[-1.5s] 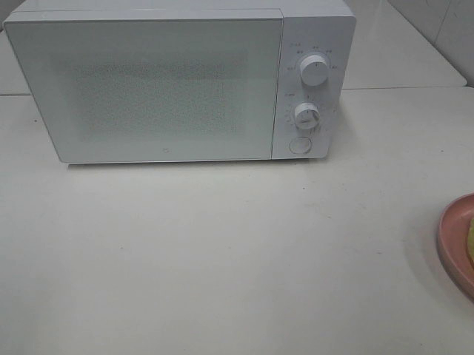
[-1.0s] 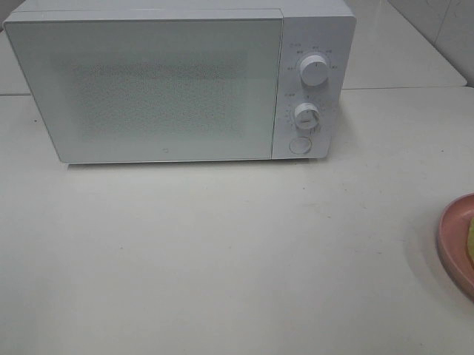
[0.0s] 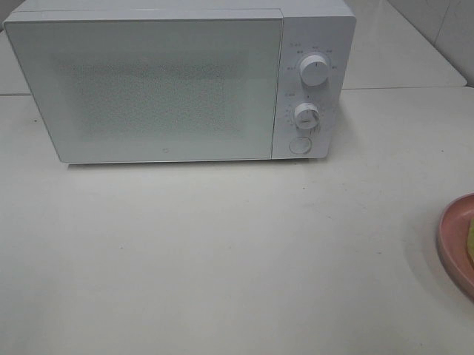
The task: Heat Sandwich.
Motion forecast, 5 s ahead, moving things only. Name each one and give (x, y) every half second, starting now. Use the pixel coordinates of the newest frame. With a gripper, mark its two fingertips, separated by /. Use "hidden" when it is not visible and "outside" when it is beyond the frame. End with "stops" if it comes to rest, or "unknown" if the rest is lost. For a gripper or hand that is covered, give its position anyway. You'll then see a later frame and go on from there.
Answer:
black robot gripper: outside outside outside outside (381, 120)/(387, 116) (354, 145)/(360, 142) (332, 158)/(338, 156) (328, 161)/(333, 162) (355, 158)/(358, 163) (351, 163)/(353, 169) (345, 170)/(347, 176)

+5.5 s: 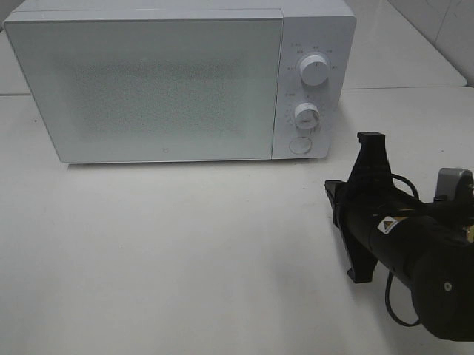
white microwave door: (150, 89) (150, 89) (150, 89) (150, 89) (150, 89) (150, 89) (144, 108) (130, 130) (81, 166) (72, 171) (72, 171)
black robot gripper: (326, 183)/(327, 188) (312, 167)/(314, 172) (301, 154)/(302, 159) (299, 144)/(300, 149) stops

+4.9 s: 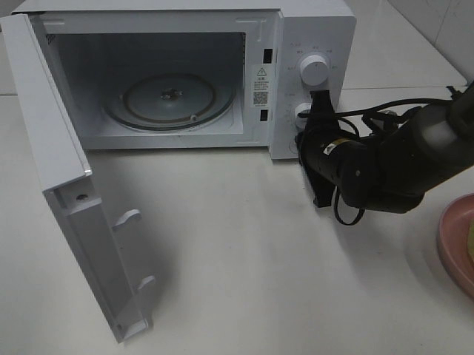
black robot gripper: (298, 139)/(299, 144) (302, 153)/(304, 158) (297, 169)/(300, 169) (298, 195)/(307, 184) (378, 245)/(404, 225) (401, 255)/(446, 240) (396, 245)/(458, 229) (406, 259)/(467, 239) (407, 278)/(470, 258) (412, 279)/(467, 264) (441, 275)/(458, 267)

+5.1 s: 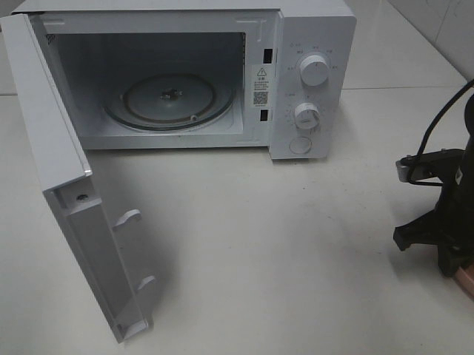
pink plate: (465, 246) (465, 246) (470, 246) (470, 246) (473, 243) hidden hidden hidden (431, 193) (390, 186) (344, 177)
sandwich: hidden hidden hidden hidden hidden hidden hidden hidden (431, 172) (390, 165) (344, 161)
black robot gripper: (447, 274)/(455, 268) (448, 275)/(455, 268) (455, 276)/(462, 268) (455, 277)/(463, 268) (463, 275)/(469, 265) (469, 267)/(473, 256) (463, 268)/(467, 257) (447, 256)/(450, 244) (425, 241)/(427, 228) (396, 237)/(398, 224) (364, 228)/(365, 214)

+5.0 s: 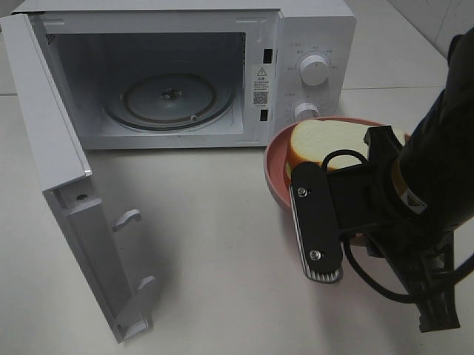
pink plate: (344, 177) (307, 174) (278, 171) (257, 181) (240, 173) (208, 154) (181, 140) (166, 130) (150, 113) (149, 101) (160, 98)
sandwich: (344, 161) (299, 159) (268, 158) (247, 167) (231, 159) (200, 142) (174, 129) (160, 120) (144, 104) (147, 92) (157, 88)
black robot gripper: (364, 228)/(365, 214) (338, 222)/(340, 209) (318, 217)/(321, 203) (306, 225)/(309, 212) (284, 212)/(286, 200) (247, 188)/(249, 176) (218, 170)/(221, 159) (201, 156)/(203, 146) (182, 137)/(184, 128) (176, 124)/(178, 115) (180, 122)/(182, 113)

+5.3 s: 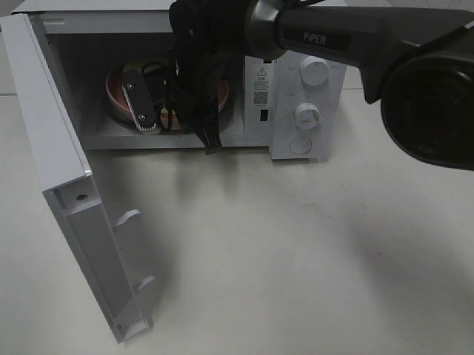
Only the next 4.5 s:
black robot gripper: (183, 121)/(184, 112) (182, 121)/(183, 112) (183, 133)/(182, 104) (182, 135)/(182, 99) (183, 136)/(184, 95) (197, 149)/(199, 101) (217, 169)/(221, 113) (240, 182)/(245, 122) (279, 194)/(293, 132) (358, 236)/(383, 183)

